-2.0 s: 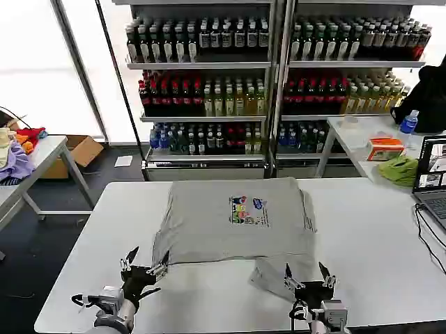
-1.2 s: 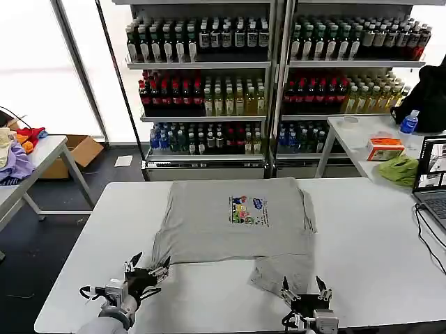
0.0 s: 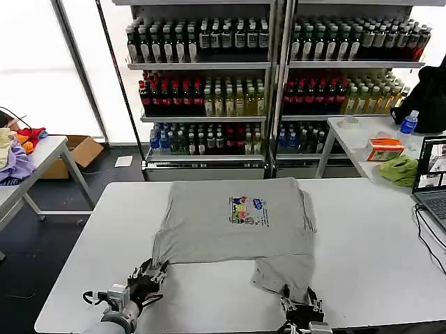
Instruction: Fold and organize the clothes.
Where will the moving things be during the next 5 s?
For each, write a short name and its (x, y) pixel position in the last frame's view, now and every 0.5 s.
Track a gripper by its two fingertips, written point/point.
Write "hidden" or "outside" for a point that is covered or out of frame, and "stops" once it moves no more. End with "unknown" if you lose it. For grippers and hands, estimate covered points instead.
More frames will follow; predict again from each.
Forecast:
grey printed T-shirt: (238, 225) (238, 225) (238, 224) (238, 216) (238, 207) stops
robot's left gripper: (161, 262)/(162, 262) (164, 260)/(164, 260) (164, 248)/(164, 248) (166, 231)/(166, 231) (167, 217)/(167, 217) (163, 210)/(184, 210) (166, 205)/(187, 206) (161, 204)/(182, 204) (156, 205)/(178, 206) (161, 211)/(183, 213) (163, 213)/(185, 215)
robot's right gripper: (296, 287)/(296, 287) (296, 286)/(296, 286) (297, 262)/(297, 262) (298, 228)/(298, 228) (291, 200)/(291, 200) (274, 191)/(295, 188) (272, 188)/(294, 188) (272, 186)/(294, 188) (284, 194)/(307, 197) (302, 211)/(326, 214) (303, 217)/(326, 220)

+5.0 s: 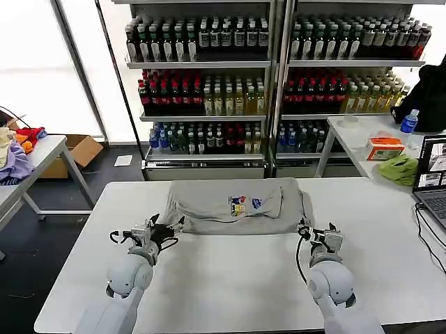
grey printed T-shirt: (239, 207) (239, 207) (239, 207) (239, 208) (241, 213) (243, 227) (247, 247) (247, 256) stops
robot's left gripper: (163, 213)/(185, 215) (162, 217)/(176, 217) (167, 224)/(167, 224) (169, 229)/(169, 229) (171, 233)/(171, 233) (168, 246)/(168, 246) (166, 281)/(167, 281) (161, 292)/(163, 292) (152, 290)/(180, 293) (145, 254)/(174, 260) (155, 223)/(179, 232)
robot's right gripper: (303, 217)/(326, 220) (300, 219)/(322, 222) (310, 227)/(310, 227) (312, 232)/(312, 232) (315, 226)/(315, 226) (327, 244)/(327, 244) (334, 276)/(334, 276) (320, 290)/(349, 291) (325, 278)/(356, 280) (330, 231)/(362, 231) (318, 185)/(344, 180)

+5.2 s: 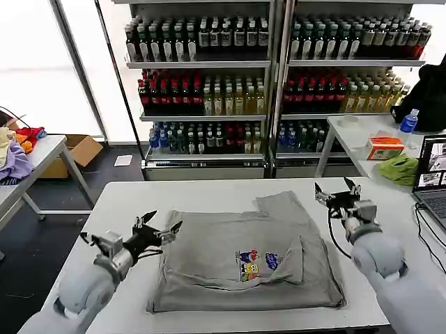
grey printed T-shirt: (247, 259) (247, 259) (247, 259) (247, 259) (247, 259) (247, 259) (247, 259) (247, 259) (247, 259) (247, 267) (246, 272)
robot's left gripper: (161, 210)/(183, 219) (162, 196)/(181, 201) (165, 202)/(183, 206) (167, 207)/(185, 210) (178, 212)/(178, 212) (181, 215)/(182, 215) (184, 217)/(184, 217) (179, 207)/(180, 207) (175, 209)/(175, 210) (173, 225)/(174, 225) (177, 249)/(177, 249)
robot's right gripper: (312, 173)/(336, 168) (295, 168)/(315, 164) (285, 180)/(305, 176) (280, 190)/(299, 186) (289, 195)/(289, 195) (291, 198)/(291, 198) (292, 198)/(292, 198) (292, 187)/(292, 187) (295, 183)/(295, 183) (304, 207)/(304, 207) (315, 243)/(315, 243)

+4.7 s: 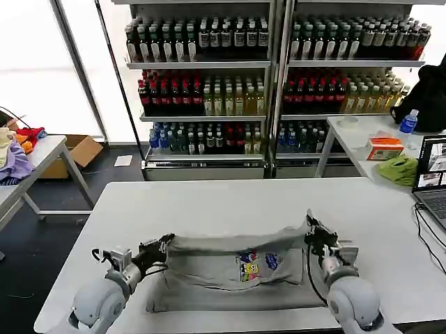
grey printed T-shirt: (246, 271) (246, 273) (246, 276) (246, 277) (246, 277) (246, 277) (246, 277) (246, 277) (239, 276) (188, 270) (115, 262)
robot's left gripper: (175, 235)/(175, 235) (177, 254)/(177, 254) (173, 257)/(173, 257) (164, 252)/(186, 259) (154, 247)/(177, 250) (154, 259)/(178, 258) (169, 264)/(170, 264) (174, 269)/(174, 269) (172, 267)/(172, 267) (112, 252)/(112, 252) (33, 231)/(33, 231)
robot's right gripper: (310, 220)/(310, 220) (320, 249)/(320, 249) (324, 254)/(324, 254) (310, 257)/(336, 257) (331, 233)/(361, 234) (333, 227)/(363, 229) (331, 227)/(361, 229) (334, 222)/(363, 224) (335, 216)/(365, 219) (328, 212)/(357, 214) (324, 212)/(353, 215)

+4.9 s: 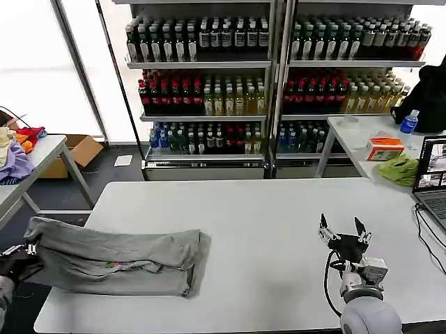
grey printed T-shirt: (113, 262) (122, 263) (134, 264) (147, 264) (151, 264) stops
robot's left gripper: (40, 233)/(40, 233) (71, 232)/(71, 232) (130, 243)/(130, 243) (163, 245)/(163, 245) (185, 247)/(188, 248) (190, 245)/(212, 250) (192, 230)/(212, 228) (132, 233)/(155, 231) (112, 246)/(135, 246) (123, 254)/(123, 254) (132, 256)/(132, 256)
robot's right gripper: (324, 212)/(352, 214) (330, 215)/(359, 218) (336, 223)/(367, 227) (338, 230)/(368, 235) (338, 233)/(369, 238) (337, 233)/(367, 237) (331, 231)/(362, 234) (317, 227)/(346, 229) (313, 228)/(342, 230) stops

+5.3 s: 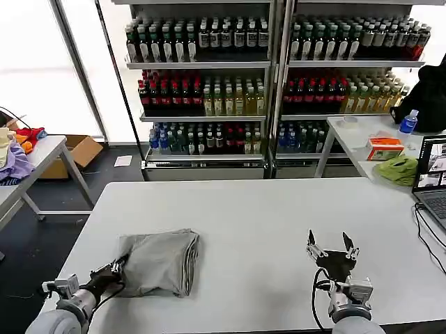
grey printed T-shirt: (150, 264) (97, 256) (84, 248) (120, 249) (167, 253) (185, 256) (193, 259) stops
robot's left gripper: (128, 255)/(128, 255) (69, 243)/(69, 243) (60, 221)/(60, 221) (145, 230)/(145, 230) (191, 237)/(214, 243) (213, 221)/(237, 225) (182, 217)/(206, 221) (149, 215)/(174, 219) (136, 216)/(161, 219) (134, 217)/(159, 219) (134, 221)/(159, 223)
robot's right gripper: (312, 227)/(340, 229) (307, 225)/(335, 226) (310, 226)/(338, 227) (322, 232)/(351, 235) (322, 234)/(351, 237) (307, 236)/(335, 237) (277, 232)/(301, 236) (245, 236)/(268, 239) (224, 240)/(245, 241) (225, 246)/(239, 247) (231, 251)/(231, 251)

